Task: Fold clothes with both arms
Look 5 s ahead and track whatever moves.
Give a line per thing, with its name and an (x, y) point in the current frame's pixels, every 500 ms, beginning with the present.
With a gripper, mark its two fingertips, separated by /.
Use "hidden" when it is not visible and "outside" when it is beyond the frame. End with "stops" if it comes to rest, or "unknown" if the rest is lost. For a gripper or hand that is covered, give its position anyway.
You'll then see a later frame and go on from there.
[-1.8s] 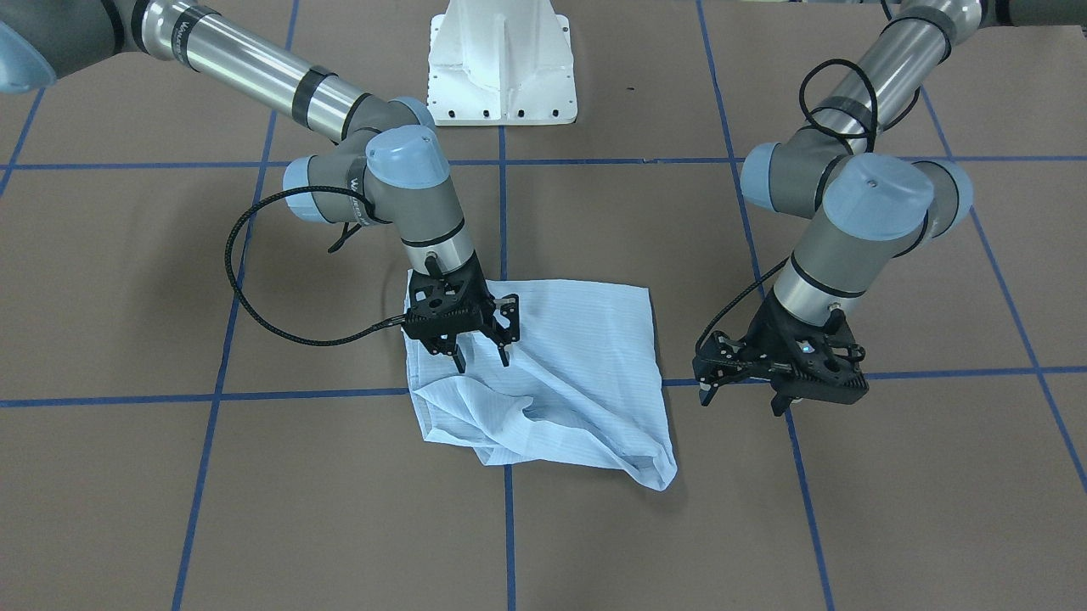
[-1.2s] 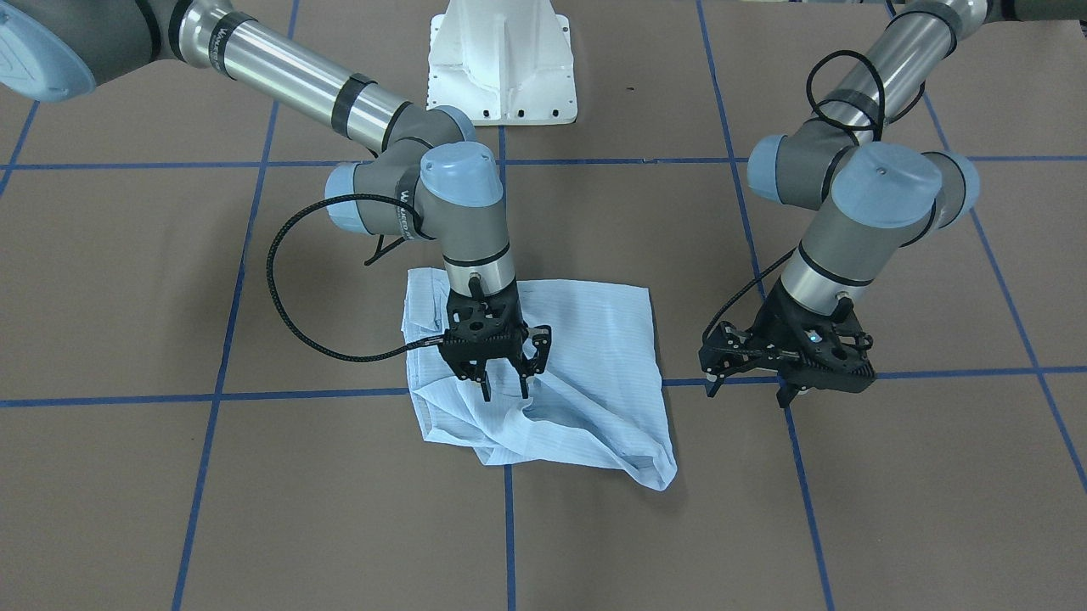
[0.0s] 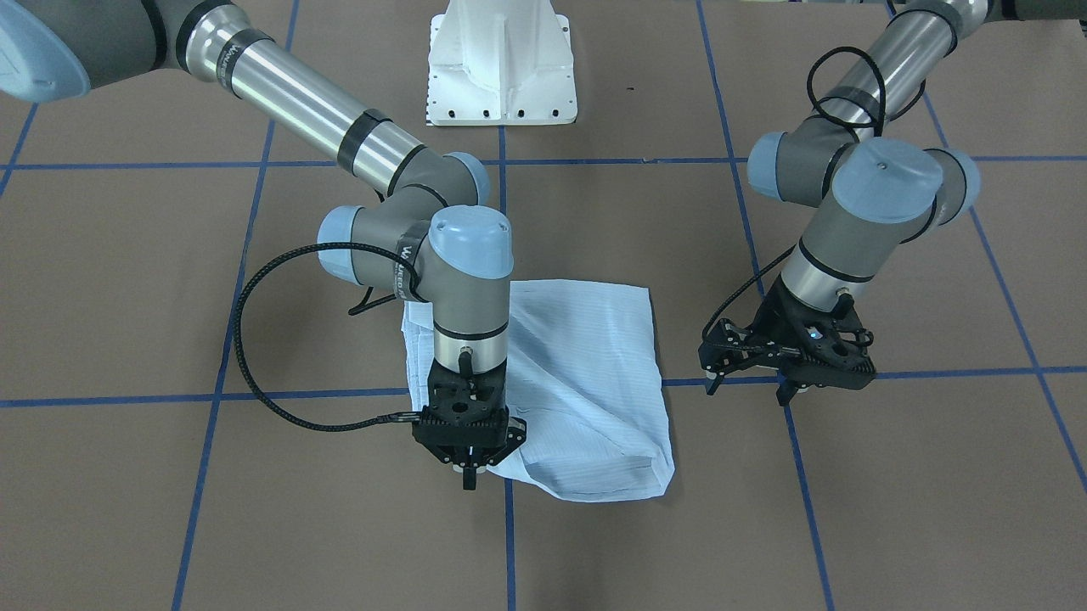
robot's right gripper: (473, 482)/(473, 482) (522, 471)/(482, 471) (541, 424)/(475, 424) (504, 446)/(439, 446) (453, 497)/(382, 500) (531, 466)/(463, 466) (553, 449)/(492, 448) (540, 457)/(515, 455) (520, 465)/(520, 465) (498, 487)/(498, 487) (456, 505)/(453, 505)

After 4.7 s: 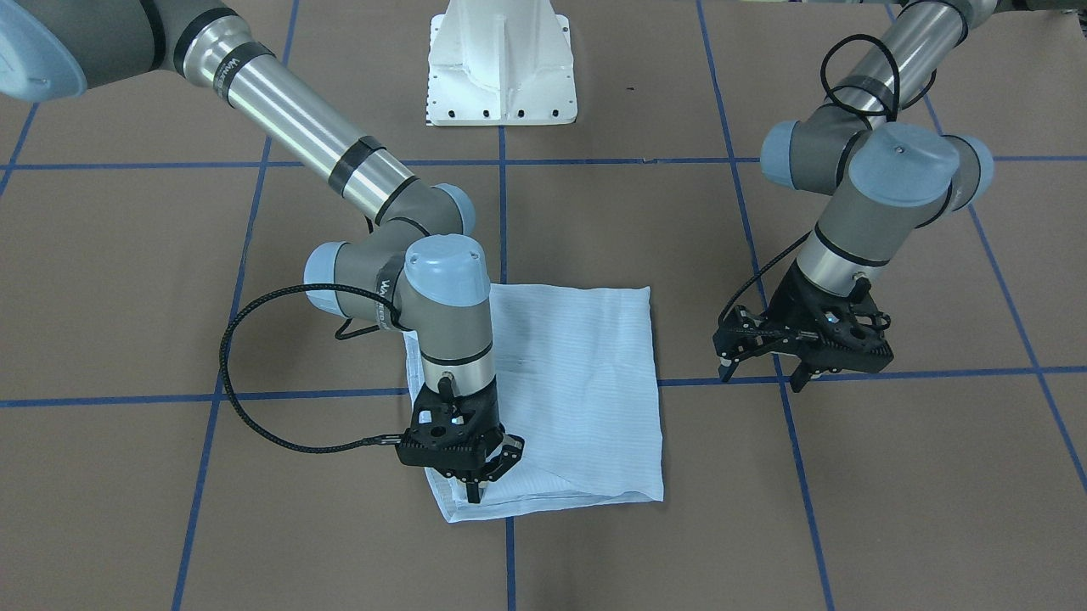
robot's left gripper: (790, 387)/(725, 377) (789, 387)/(723, 377) (793, 373)/(728, 361) (860, 307)/(788, 291) (1037, 261)/(954, 240) outside outside outside outside stops
robot's right gripper: (478, 497)/(478, 497) (463, 503)/(452, 503) (512, 462)/(449, 460) (411, 413)/(331, 416) (163, 342)/(67, 357) outside outside outside outside stops

